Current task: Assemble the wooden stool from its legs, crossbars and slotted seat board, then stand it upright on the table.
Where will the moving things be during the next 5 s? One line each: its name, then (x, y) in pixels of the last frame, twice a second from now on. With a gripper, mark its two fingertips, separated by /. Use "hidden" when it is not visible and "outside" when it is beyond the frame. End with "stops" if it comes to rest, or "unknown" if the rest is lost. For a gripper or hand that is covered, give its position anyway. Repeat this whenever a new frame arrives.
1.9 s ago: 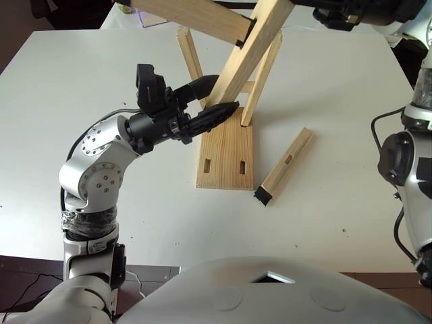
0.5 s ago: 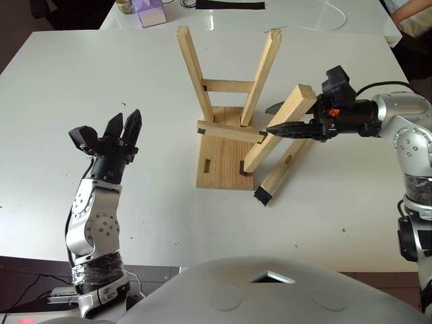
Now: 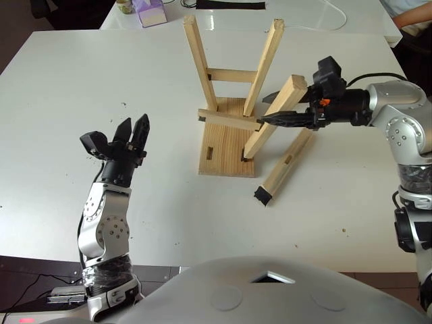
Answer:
wooden leg with crossbar: (266, 117) (256, 127) stops
wooden leg with black tip: (285, 166) (285, 166) (285, 166) (285, 166) (289, 161) (295, 152) (297, 152) (298, 153) (312, 66) (308, 43) (300, 42)
left gripper: (146, 113)/(130, 117) (170, 123)/(154, 125) (173, 128)/(157, 130) (166, 145)/(150, 148) (167, 153)/(151, 157) (168, 154)/(153, 159) (165, 153)/(150, 159) (155, 143)/(140, 148) (89, 28)/(74, 29) (143, 0)/(121, 0) (230, 0)/(199, 0)
right gripper: (260, 119)/(262, 101) (252, 134)/(252, 114) (255, 143)/(257, 120) (249, 183)/(251, 157) (263, 209)/(262, 183) (289, 195)/(291, 171) (301, 171)/(312, 154) (304, 167)/(314, 153) (315, 94)/(323, 86) (314, 79)/(318, 63) (309, 82)/(309, 54)

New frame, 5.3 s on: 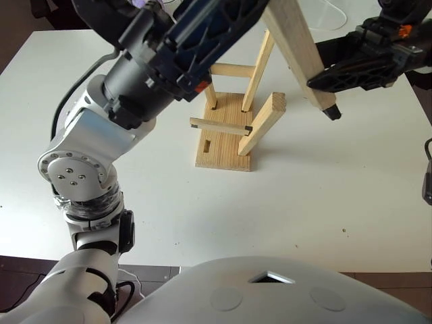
wooden stool seat with two legs: (227, 108) (227, 108) (227, 108) (227, 108) (227, 108) (230, 108) (234, 106) (237, 104) stops
wooden leg with crossbar: (254, 125) (254, 125) (254, 125) (254, 125) (254, 125) (260, 124) (272, 119) (278, 115) (279, 114) stops
wooden leg with black tip: (294, 40) (279, 53) (265, 57) (220, 73) (175, 88) (168, 109) (179, 119) (186, 120) (188, 117) (188, 114) (191, 111)
left gripper: (282, 0)/(246, 0) (271, 0)/(227, 0) (265, 0)/(219, 0) (222, 33)/(190, 27) (179, 66)/(161, 55) (172, 98)/(160, 83) (182, 114)/(170, 97) (189, 118)/(184, 98) (191, 115)/(188, 95) (192, 111)/(188, 92) (195, 108)/(192, 90)
right gripper: (306, 84)/(304, 49) (300, 97)/(299, 63) (299, 110)/(296, 78) (298, 84)/(300, 56) (298, 57)/(305, 34) (295, 44)/(303, 22) (293, 50)/(302, 27) (291, 60)/(302, 38) (297, 62)/(309, 43) (304, 62)/(319, 45) (307, 67)/(323, 51)

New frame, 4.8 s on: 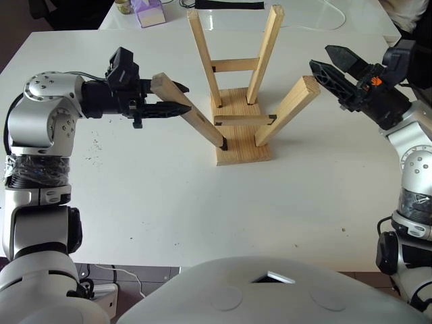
wooden stool seat with two legs: (238, 103) (241, 101) (243, 100) (246, 98) (249, 96) (252, 93) (256, 90) (260, 86) (257, 88) (250, 108) (256, 107)
wooden leg with crossbar: (279, 112) (280, 111) (281, 110) (284, 108) (289, 104) (294, 98) (298, 93) (302, 88) (298, 91) (292, 121) (300, 119)
wooden leg with black tip: (189, 112) (195, 110) (201, 108) (207, 107) (213, 104) (221, 101) (228, 98) (236, 96) (226, 102) (211, 119) (221, 116)
left gripper: (192, 108)/(189, 90) (200, 107)/(198, 89) (208, 107)/(206, 88) (215, 107)/(213, 88) (222, 102)/(219, 84) (231, 98)/(227, 81) (239, 97)/(235, 79) (248, 96)/(242, 77) (237, 104)/(232, 84) (221, 123)/(219, 103) (232, 117)/(229, 99)
right gripper: (309, 61)/(325, 47) (304, 74)/(321, 59) (298, 87)/(317, 71) (306, 87)/(326, 76) (354, 34)/(370, 30) (352, 14)/(363, 13) (304, 36)/(311, 34) (256, 59)/(259, 56) (385, 25)/(389, 22) (362, 55)/(366, 53) (380, 0)/(385, 0)

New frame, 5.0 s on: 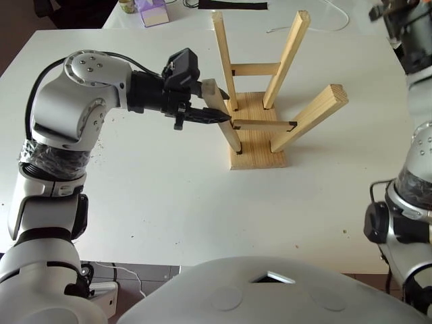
wooden leg with crossbar: (300, 119) (300, 117) (300, 116) (296, 113) (304, 113) (306, 111) (306, 111) (303, 112) (295, 115) (287, 118) (285, 119)
wooden leg with black tip: (221, 116) (223, 116) (225, 116) (222, 114) (232, 115) (234, 115) (234, 115) (231, 115) (222, 115) (214, 115) (212, 115)
left gripper: (232, 117)/(229, 99) (233, 117)/(231, 99) (235, 117)/(233, 99) (232, 116)/(229, 98) (243, 117)/(240, 99) (246, 117)/(242, 98) (247, 117)/(243, 97) (237, 115)/(231, 95) (209, 111)/(199, 90) (181, 107)/(168, 85) (174, 108)/(165, 99)
right gripper: (380, 0)/(385, 0) (358, 38)/(362, 37) (336, 76)/(339, 74) (317, 99)/(321, 95) (274, 15)/(279, 9) (263, 113)/(265, 110) (328, 43)/(334, 41) (360, 16)/(366, 16) (341, 58)/(345, 56) (322, 99)/(324, 97) (312, 113)/(315, 110)

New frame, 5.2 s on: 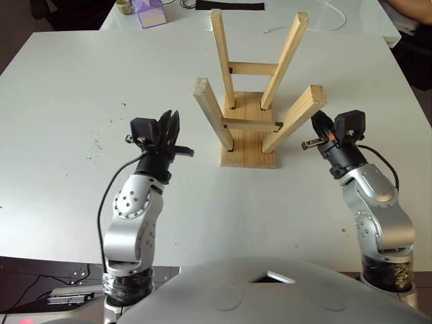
wooden stool seat with two legs: (251, 107) (250, 108) (249, 109) (248, 109) (248, 109) (247, 108) (249, 109) (252, 116) (248, 121) (250, 123) (253, 128)
wooden leg with crossbar: (286, 119) (283, 122) (280, 124) (279, 125) (279, 124) (279, 124) (281, 125) (238, 139) (197, 138) (188, 134) (192, 127)
wooden leg with black tip: (213, 115) (210, 115) (207, 115) (205, 115) (205, 115) (205, 115) (207, 115) (185, 107) (172, 92) (180, 84) (189, 88)
left gripper: (178, 110)/(171, 109) (155, 68)/(148, 68) (133, 26)/(125, 27) (135, 5)/(127, 5) (171, 13)/(165, 14) (208, 22)/(204, 22) (170, 123)/(166, 121) (191, 141)/(188, 138) (178, 149)/(176, 146) (180, 164)/(178, 161) (187, 166)/(185, 162)
right gripper: (311, 111)/(315, 109) (325, 69)/(331, 67) (339, 26)/(346, 25) (340, 0)/(347, 0) (319, 0)/(326, 0) (299, 0)/(305, 0) (304, 99)/(308, 97) (251, 152)/(253, 149) (270, 143)/(271, 140) (287, 141)/(289, 138) (286, 151)/(288, 148)

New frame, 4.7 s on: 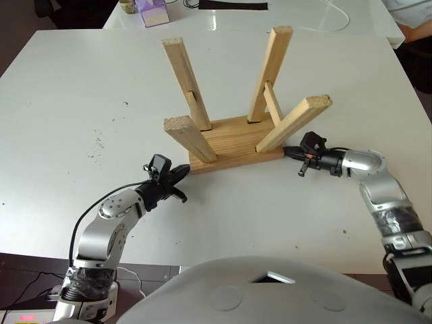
wooden stool seat with two legs: (254, 124) (252, 130) (251, 136) (250, 141) (250, 146) (250, 146) (251, 142) (251, 123) (252, 104) (240, 67) (226, 44)
wooden leg with crossbar: (191, 134) (193, 122) (194, 109) (196, 99) (198, 100) (198, 100) (198, 98) (198, 90) (198, 81) (192, 62) (188, 54)
wooden leg with black tip: (187, 84) (191, 91) (195, 97) (199, 102) (201, 103) (201, 103) (202, 104) (206, 109) (210, 113) (196, 103) (187, 92)
left gripper: (190, 167)/(188, 164) (185, 165)/(183, 161) (180, 162)/(177, 158) (170, 163)/(167, 159) (151, 177)/(148, 171) (177, 177)/(169, 160) (189, 172)/(181, 154) (193, 158)/(184, 143) (197, 145)/(187, 131) (182, 80)/(174, 90) (161, 28)/(162, 47)
right gripper: (281, 151)/(283, 148) (289, 151)/(291, 147) (297, 151)/(299, 147) (306, 154)/(307, 150) (311, 172)/(312, 166) (294, 180)/(297, 162) (283, 173)/(290, 154) (297, 152)/(304, 136) (310, 132)/(318, 118) (303, 85)/(310, 94) (285, 46)/(281, 65)

